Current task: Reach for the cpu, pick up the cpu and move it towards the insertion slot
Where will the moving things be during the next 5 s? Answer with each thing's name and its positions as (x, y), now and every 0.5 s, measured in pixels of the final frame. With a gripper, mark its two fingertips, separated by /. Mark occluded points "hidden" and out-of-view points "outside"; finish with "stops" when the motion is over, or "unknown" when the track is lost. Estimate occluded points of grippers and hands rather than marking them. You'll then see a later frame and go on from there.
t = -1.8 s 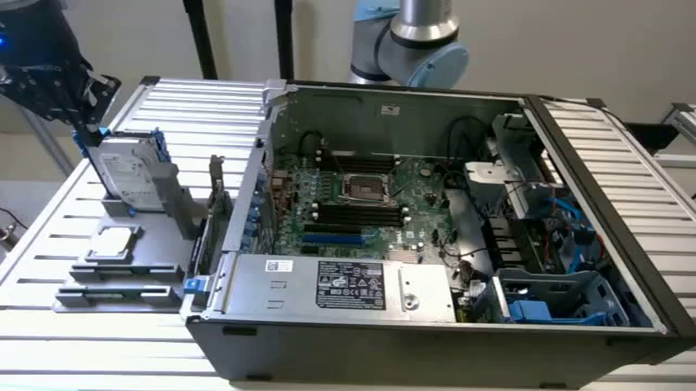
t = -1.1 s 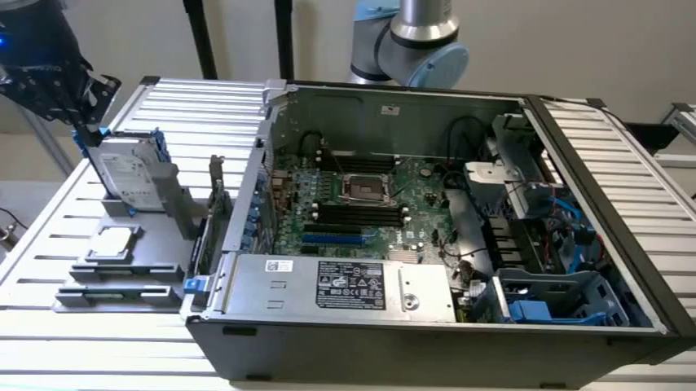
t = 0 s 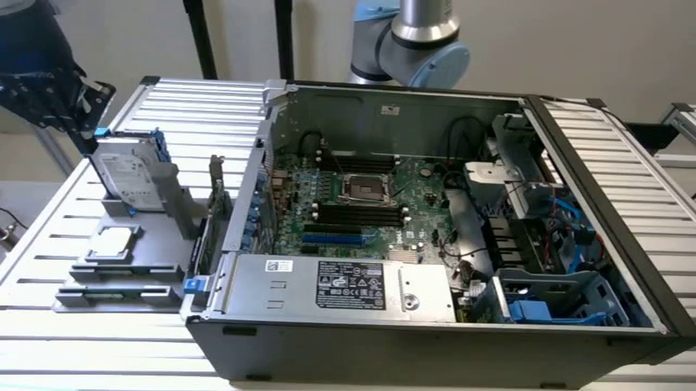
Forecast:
gripper: (90, 144)/(89, 144) (83, 155)/(82, 155) (77, 162)/(77, 162) (72, 164)/(72, 164) (74, 164)/(70, 164) (84, 164)/(60, 163) (92, 164)/(50, 162) (99, 165)/(44, 163) (102, 170)/(48, 168) (104, 175)/(51, 173) (107, 180)/(54, 179)

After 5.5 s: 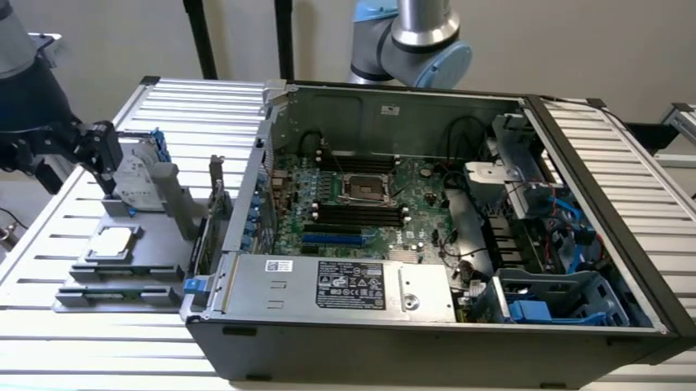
gripper: (108, 186)/(56, 185) (110, 191)/(58, 191) (111, 196)/(59, 196) (112, 200)/(62, 200) (115, 204)/(65, 205) (117, 208)/(68, 209) (119, 212)/(71, 213) (121, 216)/(73, 217) (123, 221)/(76, 220) (125, 225)/(79, 224) (126, 229)/(82, 227)

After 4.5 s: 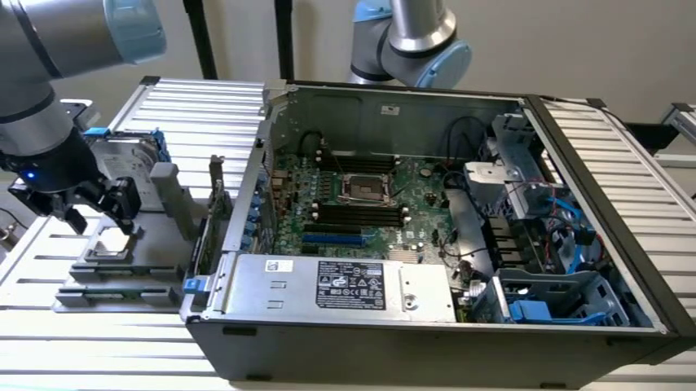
gripper: (125, 225)/(79, 224) (126, 229)/(82, 227) (128, 232)/(83, 230) (128, 233)/(84, 231) (128, 233)/(85, 232) (130, 234)/(86, 233) (131, 235)/(87, 233) (131, 235)/(88, 234) (130, 236)/(90, 234) stops

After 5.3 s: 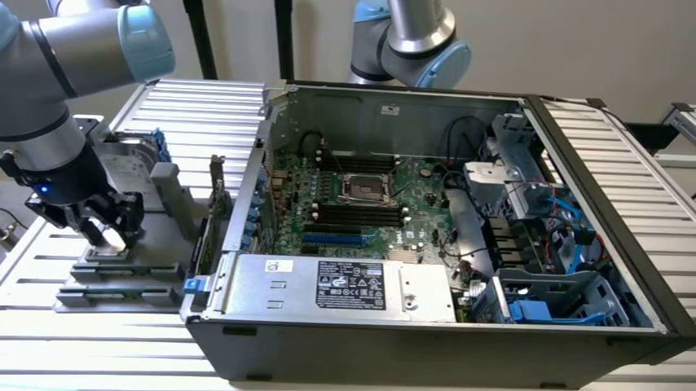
square silver CPU: (112, 242) (109, 237) (104, 229) (97, 219) (90, 209) (90, 197) (95, 186) (103, 175) (116, 160) (129, 149) (145, 143)
gripper: (126, 236)/(94, 235) (125, 234)/(92, 233) (120, 227)/(87, 225) (115, 218)/(81, 216) (110, 208)/(74, 206) (107, 197)/(70, 195) (116, 186)/(77, 184) (129, 175)/(89, 173) (142, 164)/(102, 161) (157, 153)/(116, 150) (175, 147)/(133, 144)

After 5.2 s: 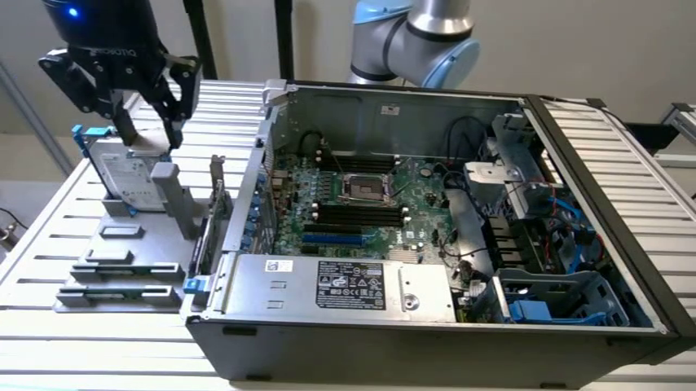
square silver CPU: (151, 141) (172, 140) (192, 139) (212, 138) (231, 137) (250, 135) (270, 134) (285, 131) (301, 127) (315, 123) (329, 121)
gripper: (183, 146)/(141, 143) (203, 145)/(161, 141) (223, 144)/(182, 141) (244, 144)/(203, 141) (263, 144)/(224, 141) (282, 143)/(243, 140) (298, 141)/(260, 138) (313, 138)/(275, 135) (326, 135)/(290, 132) (340, 132)/(304, 128) (352, 128)/(317, 125)

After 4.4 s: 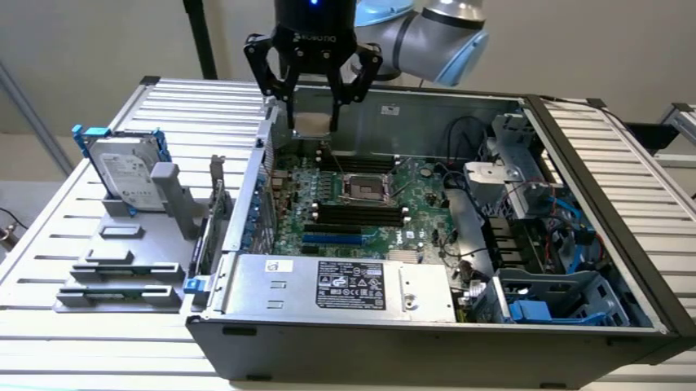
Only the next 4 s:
square silver CPU: (312, 124) (326, 121) (340, 118) (352, 115) (362, 113) (366, 114) (370, 114) (374, 115) (376, 115)
gripper: (337, 132)/(301, 129) (350, 129)/(314, 126) (362, 126)/(328, 123) (374, 123)/(340, 120) (384, 119)/(351, 116) (391, 120)/(359, 117) stops

